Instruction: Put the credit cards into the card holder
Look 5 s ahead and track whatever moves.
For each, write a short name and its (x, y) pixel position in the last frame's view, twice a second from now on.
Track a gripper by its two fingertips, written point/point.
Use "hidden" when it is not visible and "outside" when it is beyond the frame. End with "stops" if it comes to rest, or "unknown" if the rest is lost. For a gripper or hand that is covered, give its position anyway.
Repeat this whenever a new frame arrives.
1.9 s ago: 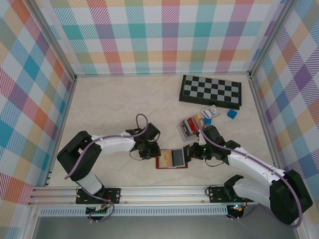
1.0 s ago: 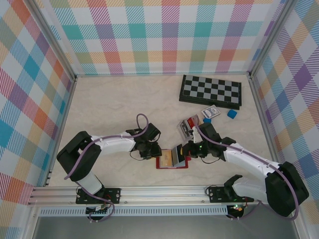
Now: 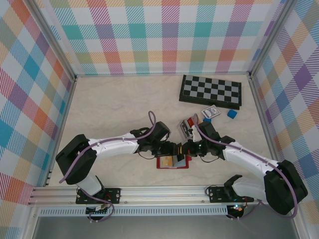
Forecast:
black credit card: (180, 152) (183, 151) (186, 149) (189, 147) (190, 146) (179, 151) (177, 155) (176, 157) (177, 157) (176, 157) (174, 157)
robot's left gripper: (168, 154)/(176, 153) (169, 154)/(176, 154) (164, 156)/(170, 155) (164, 156)/(171, 156) (177, 156)/(185, 155) (155, 152)/(164, 151) (157, 157)/(165, 155) stops
robot's right gripper: (181, 152)/(181, 152) (181, 152)/(181, 152) (186, 152)/(187, 152) (191, 146)/(191, 146) (195, 144)/(195, 144) (180, 152)/(180, 152) (179, 156)/(179, 156) (178, 156)/(178, 156) (178, 156)/(178, 156) (178, 157)/(179, 157) (176, 157)/(176, 157)

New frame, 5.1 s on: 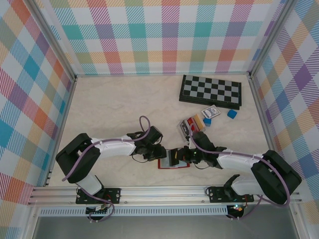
black credit card: (173, 157) (172, 158) (171, 158) (169, 158) (167, 157) (165, 157) stops
robot's left gripper: (159, 158)/(164, 156) (159, 157)/(162, 157) (160, 157)/(162, 157) (160, 157)/(163, 157) (160, 157)/(163, 156) (157, 157)/(162, 155) (151, 156)/(158, 154) (150, 148)/(159, 146) (164, 138)/(174, 134) (174, 130)/(183, 127) (177, 131)/(182, 128)
robot's right gripper: (176, 157)/(176, 157) (174, 157)/(175, 158) (174, 157)/(177, 158) (173, 158)/(174, 159) (171, 159)/(173, 159) (170, 157)/(171, 157) (175, 145)/(181, 147) (192, 129)/(200, 130) (193, 123)/(200, 123) (196, 119)/(203, 118) (196, 119)/(204, 118)

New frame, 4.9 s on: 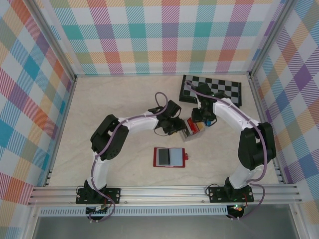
gold card with black stripe: (198, 124) (197, 124) (197, 124) (197, 124) (198, 122) (196, 118) (189, 119) (183, 120) (180, 123) (171, 139) (167, 151)
robot's left gripper: (176, 131)/(183, 128) (176, 131)/(182, 129) (176, 131)/(182, 129) (176, 131)/(182, 129) (176, 131)/(182, 129) (175, 131)/(182, 129) (167, 120)/(175, 115) (175, 121)/(178, 119) (175, 122)/(175, 122) (166, 136)/(166, 136) (165, 150)/(165, 150)
robot's right gripper: (196, 120)/(204, 119) (196, 121)/(204, 119) (198, 120)/(204, 118) (199, 120)/(201, 119) (200, 118)/(201, 117) (197, 114)/(197, 114) (191, 117)/(191, 117) (185, 117)/(185, 117) (185, 121)/(186, 122) (182, 139)/(189, 143) (181, 154)/(190, 156)

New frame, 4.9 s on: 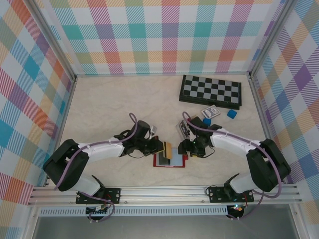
gold card with black stripe: (167, 150) (166, 154) (168, 158) (168, 158) (168, 157) (169, 157) (170, 158) stops
robot's left gripper: (164, 149)/(164, 149) (163, 153)/(163, 153) (164, 158)/(164, 158) (161, 155)/(161, 155) (163, 157)/(163, 157) (164, 157)/(164, 157) (169, 159)/(170, 159) (163, 156)/(171, 155) (167, 136)/(177, 134) (174, 131)/(182, 128) (176, 130)/(181, 128)
robot's right gripper: (180, 154)/(190, 155) (182, 157)/(187, 157) (183, 158)/(185, 158) (184, 158)/(185, 158) (183, 158)/(185, 158) (183, 158)/(185, 158) (182, 158)/(184, 158) (184, 152)/(191, 153) (198, 125)/(207, 126) (195, 119)/(204, 118) (195, 121)/(203, 119)

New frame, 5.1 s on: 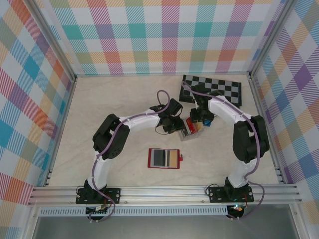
gold credit card: (197, 123) (197, 123) (198, 123) (198, 123) (198, 121) (183, 143) (179, 156) stops
robot's left gripper: (176, 130)/(181, 128) (176, 130)/(181, 128) (176, 130)/(181, 128) (177, 130)/(181, 128) (176, 130)/(181, 128) (155, 133)/(164, 130) (145, 152)/(153, 150) (148, 155)/(155, 153) stops
robot's right gripper: (195, 121)/(204, 119) (197, 120)/(204, 118) (198, 119)/(202, 118) (199, 117)/(201, 117) (197, 114)/(197, 114) (186, 139)/(186, 139) (181, 153)/(181, 153) stops

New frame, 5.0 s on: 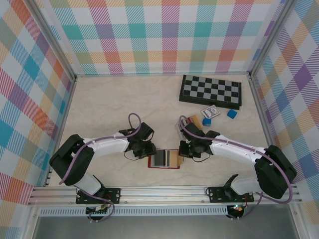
gold card with black stripe: (171, 159) (171, 158) (170, 157) (167, 157) (163, 157) (158, 158) stops
gold credit card: (180, 157) (180, 157) (176, 155) (172, 155) (168, 155) (166, 155) stops
robot's left gripper: (148, 156)/(154, 154) (148, 156)/(154, 154) (148, 156)/(154, 154) (148, 156)/(153, 155) (143, 155)/(150, 153) (141, 155)/(151, 151) (145, 157)/(152, 155) stops
robot's right gripper: (181, 154)/(181, 154) (180, 153)/(180, 153) (176, 152)/(176, 152) (172, 152)/(172, 152) (168, 152)/(168, 152) (169, 153)/(169, 153) (169, 153)/(169, 153) (168, 154)/(168, 154) stops

